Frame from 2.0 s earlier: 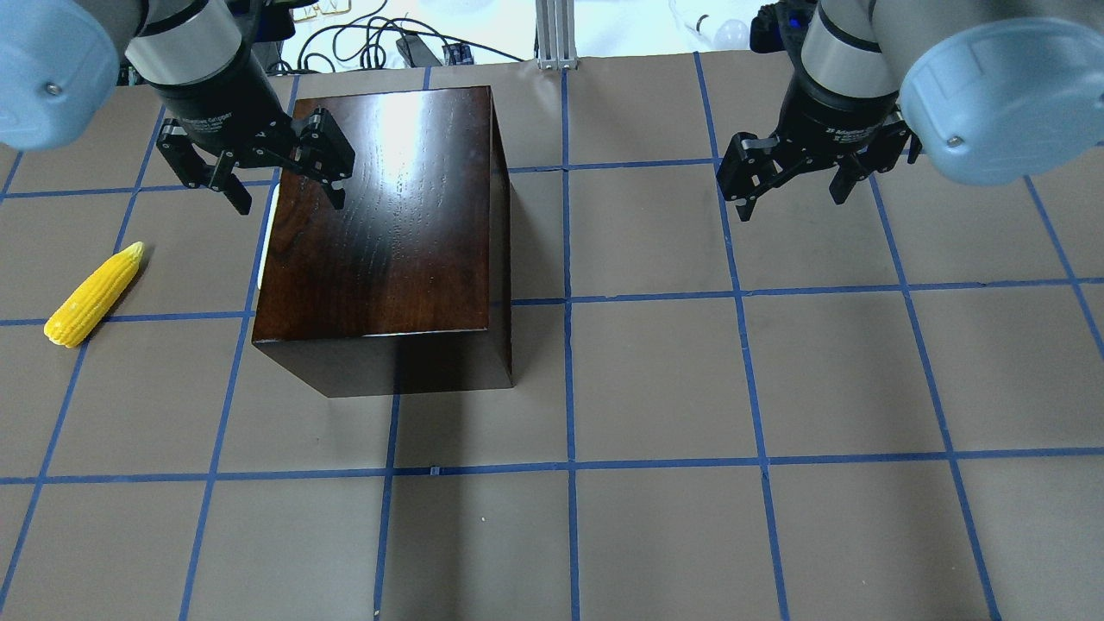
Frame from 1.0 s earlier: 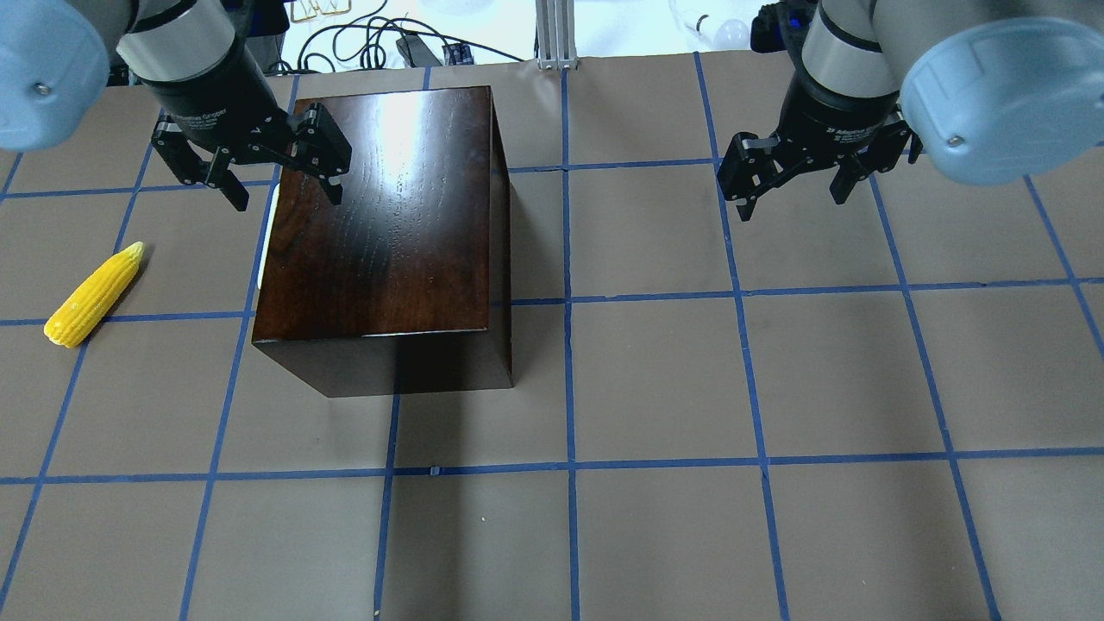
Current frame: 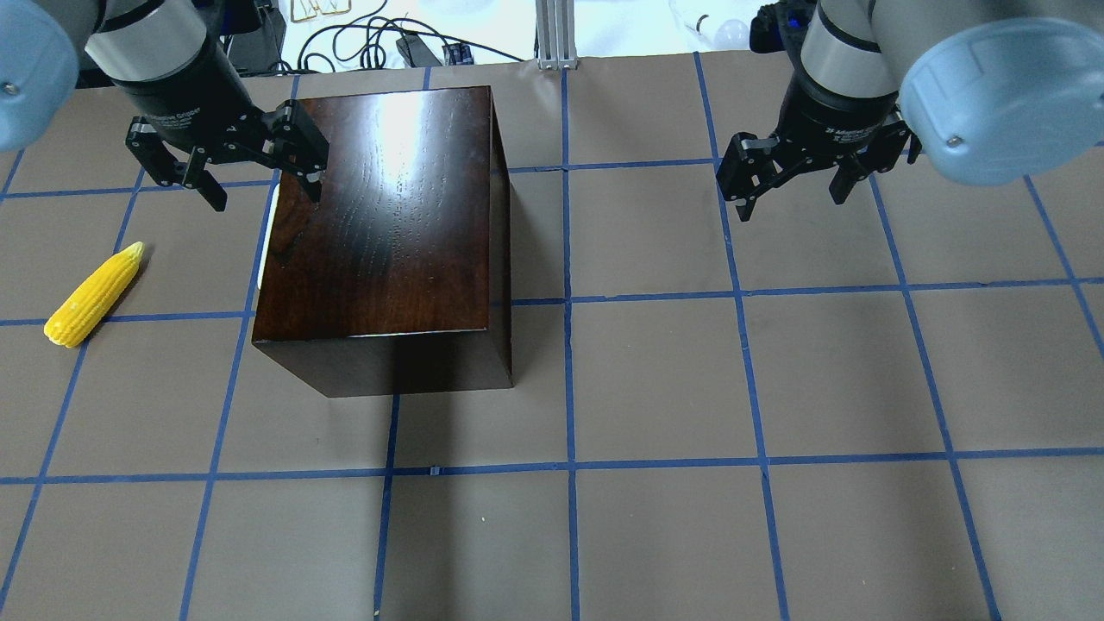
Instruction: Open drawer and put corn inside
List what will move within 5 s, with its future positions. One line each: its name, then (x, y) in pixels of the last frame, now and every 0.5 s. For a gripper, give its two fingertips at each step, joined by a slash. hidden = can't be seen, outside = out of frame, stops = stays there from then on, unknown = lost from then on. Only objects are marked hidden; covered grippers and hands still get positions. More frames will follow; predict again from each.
left gripper: (221, 209)/(316, 198) (162, 199)/(252, 187) (105, 190)/(190, 177) (89, 207)/(160, 203) (124, 219)/(188, 213) (164, 230)/(223, 221) (201, 237)/(257, 225) (219, 233)/(272, 216) (227, 236)/(275, 214) (233, 242)/(278, 217) (232, 245)/(275, 221)

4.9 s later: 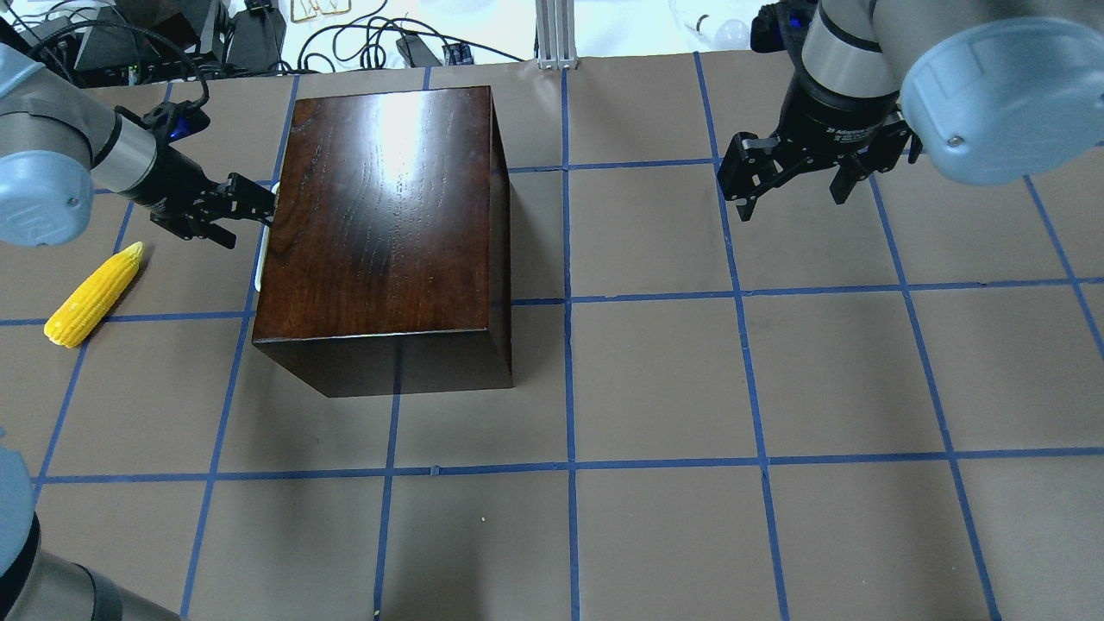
wooden drawer with white handle: (367, 238) (364, 238) (355, 238) (344, 238) (334, 239) (325, 240) (316, 240) (295, 241) (281, 242) (271, 243) (264, 243)
left gripper: (233, 245)/(276, 221) (228, 244)/(272, 223) (220, 243)/(265, 226) (209, 243)/(257, 228) (200, 242)/(250, 229) (191, 240)/(242, 230) (184, 238)/(234, 231) (165, 242)/(214, 234) (150, 238)/(200, 235) (137, 231)/(189, 234) (120, 223)/(171, 226)

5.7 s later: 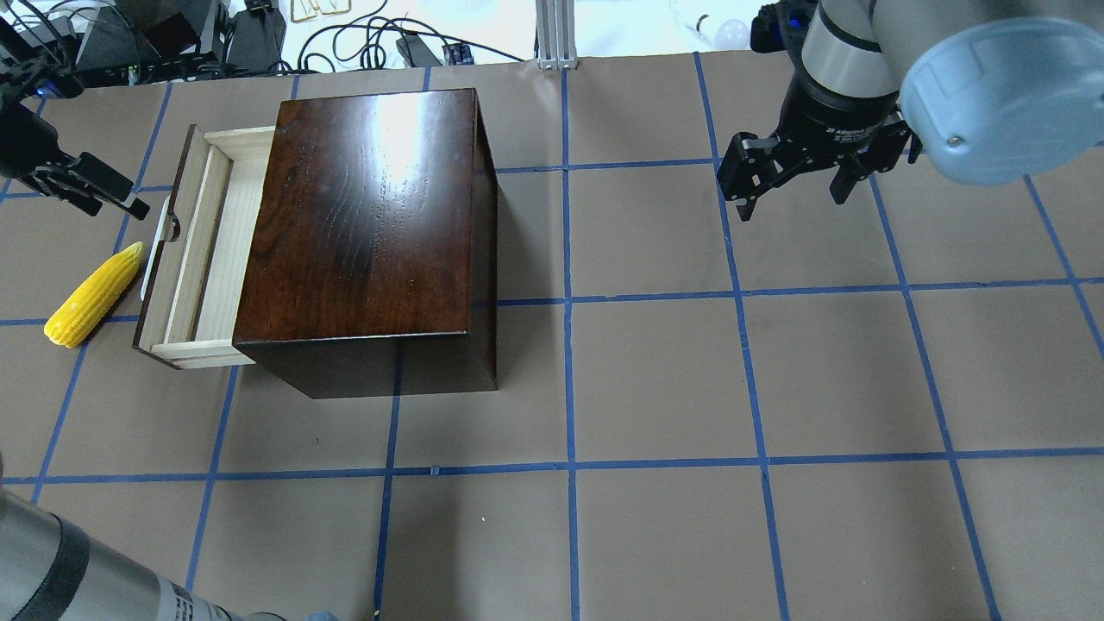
yellow corn cob: (93, 295) (93, 295) (93, 295) (93, 295) (93, 295) (90, 296) (70, 283) (41, 239) (52, 201) (120, 196) (189, 190)
left gripper: (95, 212)/(145, 214) (25, 220)/(74, 228) (26, 254)/(65, 263) (57, 280)/(87, 287) (81, 292)/(106, 300) (83, 298)/(105, 307) (61, 287)/(81, 295) (29, 244)/(49, 252) (37, 205)/(60, 213) (104, 195)/(133, 204) (170, 185)/(207, 194)

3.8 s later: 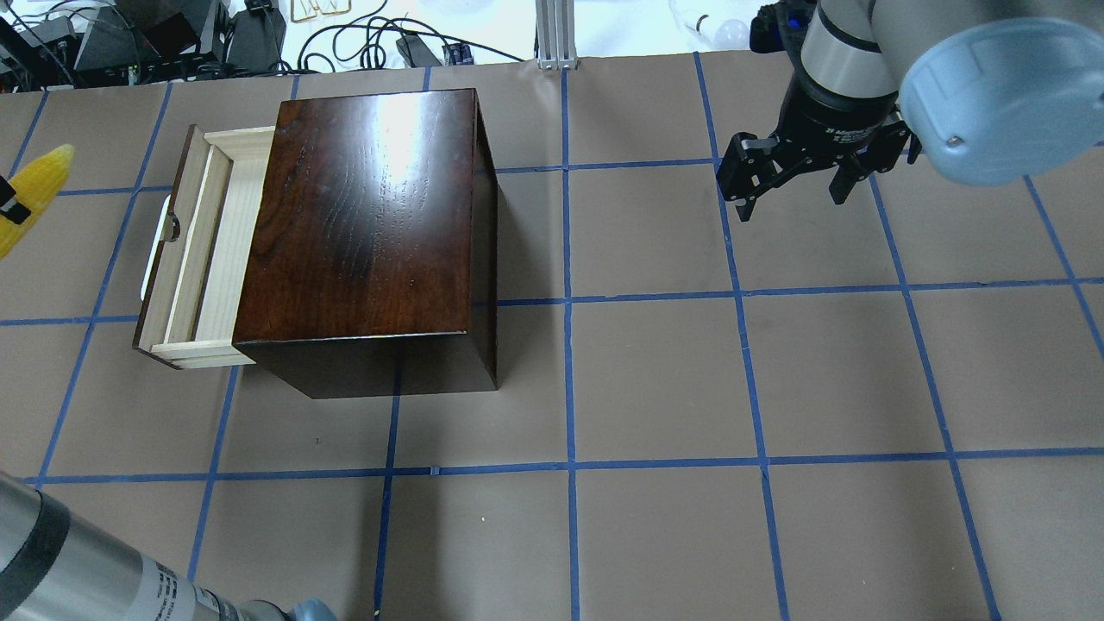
yellow corn cob: (22, 204) (91, 198) (159, 193) (202, 198) (217, 215) (232, 232) stops
left gripper: (9, 209)/(28, 217) (75, 199)/(101, 208) (141, 190)/(175, 198) (180, 192)/(221, 197) (188, 207)/(237, 205) (196, 222)/(253, 214) (179, 201)/(248, 189) (155, 149)/(233, 137) (203, 156)/(287, 148) (251, 163)/(341, 159) (273, 177)/(366, 174)

